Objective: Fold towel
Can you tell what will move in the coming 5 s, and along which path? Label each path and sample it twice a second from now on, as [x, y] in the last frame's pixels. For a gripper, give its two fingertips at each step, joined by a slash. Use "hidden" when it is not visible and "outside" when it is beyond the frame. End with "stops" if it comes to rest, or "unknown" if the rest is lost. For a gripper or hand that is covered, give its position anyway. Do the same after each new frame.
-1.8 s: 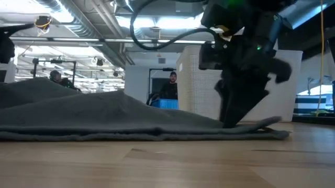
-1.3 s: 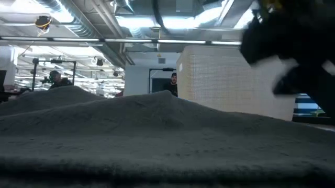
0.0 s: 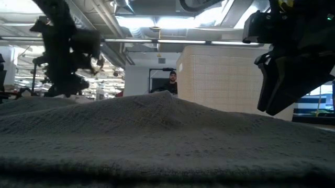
dark grey towel: [152, 137] [152, 137] [159, 136] [160, 135] [160, 135] [159, 138] [157, 144] stops
left gripper: [62, 104]/[68, 104] [92, 97]/[96, 96] [63, 113]/[72, 112] [60, 109]/[68, 109] [60, 104]/[66, 103] [12, 123]/[20, 122] [29, 94]/[34, 92] [58, 85]/[63, 83] [56, 103]/[60, 102] [57, 84]/[62, 83] [42, 78]/[46, 77]
right gripper: [261, 111]/[271, 115] [254, 100]/[263, 104] [260, 119]/[267, 121] [248, 114]/[255, 116] [224, 103]/[228, 105] [230, 117]/[235, 118] [209, 93]/[213, 97] [152, 75]/[157, 83] [130, 86]/[136, 93] [155, 85]/[160, 89] [209, 89]/[214, 92]

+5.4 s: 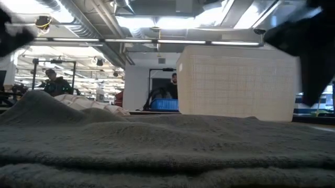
dark grey towel: [157, 144] [154, 135] [150, 130] [149, 130] [149, 130] [150, 130] [154, 129] [159, 120] [157, 86] stops
left gripper: [0, 99]/[0, 97] [0, 130]/[0, 124] [0, 115]/[1, 107] [0, 107]/[2, 99] [0, 110]/[3, 102] outside outside outside outside outside outside
right gripper: [305, 103]/[312, 106] [239, 124]/[256, 133] [317, 114]/[322, 122] [319, 123]/[334, 131] [312, 134]/[330, 142] [315, 136]/[326, 141] [316, 126]/[322, 130] [311, 104]/[318, 109] outside outside outside

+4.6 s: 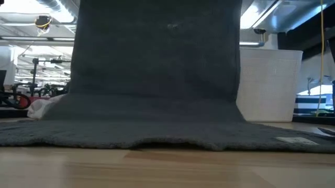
dark grey towel: [157, 85] [159, 85] [160, 85] [156, 89] [165, 104] [165, 111] [162, 125] [160, 136] stops
left gripper: outside outside outside [0, 18]/[6, 17] outside outside outside outside [47, 62]/[53, 59] [40, 83]/[46, 80] [32, 103]/[40, 101]
right gripper: outside outside [260, 8]/[265, 11] [290, 41]/[294, 45] [334, 60]/[334, 64] [334, 81]/[334, 85] [334, 107]/[334, 112] [334, 126]/[334, 132] [328, 115]/[330, 122] [296, 105]/[304, 108] [263, 94]/[279, 94]

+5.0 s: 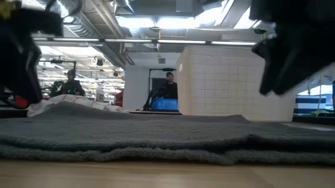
left gripper: [32, 103]/[40, 101] [66, 53]/[71, 51] [74, 53]/[81, 48] outside outside outside outside outside outside outside outside
right gripper: [263, 94]/[279, 94] [236, 48]/[239, 51] outside outside outside [278, 87]/[285, 93] [284, 91]/[293, 98] [298, 110]/[306, 116] [312, 132]/[321, 138] [327, 154]/[334, 159] [334, 155]/[334, 160]

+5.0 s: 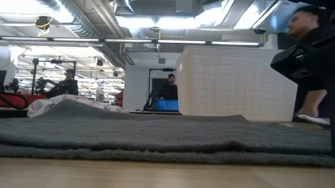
dark grey towel: [158, 135] [158, 135] [158, 135] [157, 136] [157, 138] [160, 144] [160, 144] [161, 148] stops
right gripper: [334, 155]/[334, 160] [334, 155]/[334, 160] [334, 155]/[334, 160] [334, 155]/[334, 160] [334, 155]/[334, 160] [334, 125]/[334, 131] [334, 102]/[334, 110] outside outside outside outside

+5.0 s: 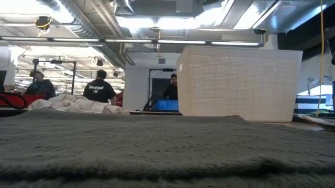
dark grey towel: [161, 148] [162, 149] [162, 149] [164, 146] [166, 127] [165, 84] [139, 76] [128, 103] [123, 111] [120, 111] [119, 115]
left gripper: outside outside outside outside outside outside outside [6, 73]/[13, 71] [0, 89]/[3, 87] [5, 104]/[12, 103] [5, 110]/[12, 108]
right gripper: outside outside outside outside outside outside [258, 55]/[268, 58] [236, 92]/[244, 95] [220, 105]/[226, 107] [208, 97]/[213, 98] [204, 104]/[209, 106]

